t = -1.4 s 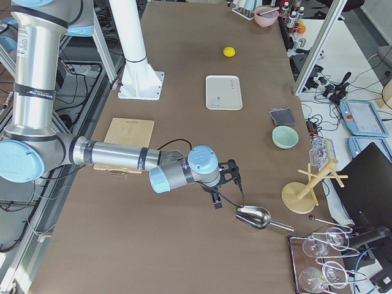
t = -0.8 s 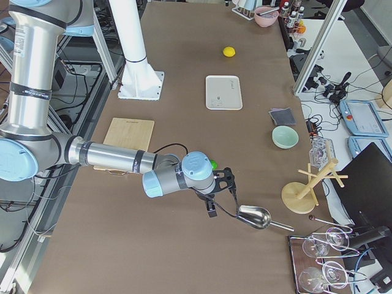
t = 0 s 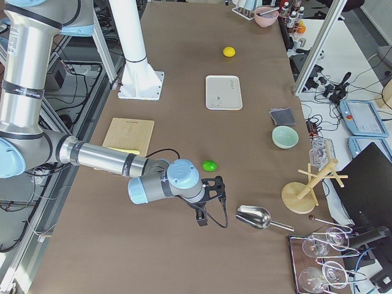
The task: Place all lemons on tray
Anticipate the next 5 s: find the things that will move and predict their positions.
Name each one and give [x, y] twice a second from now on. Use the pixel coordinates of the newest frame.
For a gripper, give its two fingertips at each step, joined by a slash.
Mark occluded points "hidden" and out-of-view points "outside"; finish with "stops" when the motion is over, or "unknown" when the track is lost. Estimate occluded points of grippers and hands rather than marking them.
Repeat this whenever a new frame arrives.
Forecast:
yellow lemon: [229, 52] [229, 52] [229, 52] [229, 52] [229, 52] [229, 52] [229, 52] [229, 52] [229, 54] [228, 60] [226, 66]
robot's left gripper: [227, 1]/[224, 6] [228, 1]/[224, 6] [228, 2]/[225, 7] [229, 17]/[226, 22] [227, 34]/[224, 40] [227, 43]/[224, 50] [228, 47]/[225, 53] [228, 50]/[225, 55] [227, 51]/[226, 55] [225, 59]/[224, 62] [224, 66]/[223, 70]
robot's right gripper: [202, 198]/[205, 220] [203, 196]/[205, 218] [208, 189]/[210, 211] [218, 171]/[219, 191] [223, 156]/[224, 174] [222, 145]/[222, 162] [221, 142]/[221, 158] [221, 143]/[220, 160] [217, 150]/[216, 166] [212, 156]/[210, 171] [209, 159]/[208, 169]

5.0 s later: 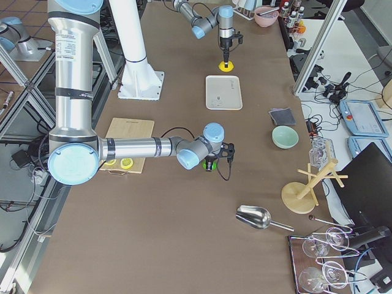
yellow lemon: [226, 66] hidden hidden hidden hidden hidden [224, 78] stops
green lime: [209, 165] [215, 138] [221, 110] [224, 97] [224, 98] hidden hidden hidden [224, 98] stops
robot's left gripper: [224, 66]/[223, 70] [221, 73]/[220, 77] [222, 74]/[221, 78] [225, 69]/[225, 75] [227, 65]/[226, 71] [227, 52]/[225, 58] [228, 33]/[225, 38] [227, 13]/[222, 18] [224, 8]/[220, 13] [223, 1]/[221, 6] outside/[222, 3]
robot's right gripper: [209, 159]/[208, 168] [223, 132]/[223, 141] [226, 98]/[225, 105] [223, 91]/[222, 98] [226, 91]/[224, 98] [231, 98]/[228, 110] [233, 134]/[234, 149] [226, 175]/[230, 194] [218, 206]/[223, 228] [211, 208]/[214, 230] [213, 201]/[217, 223]

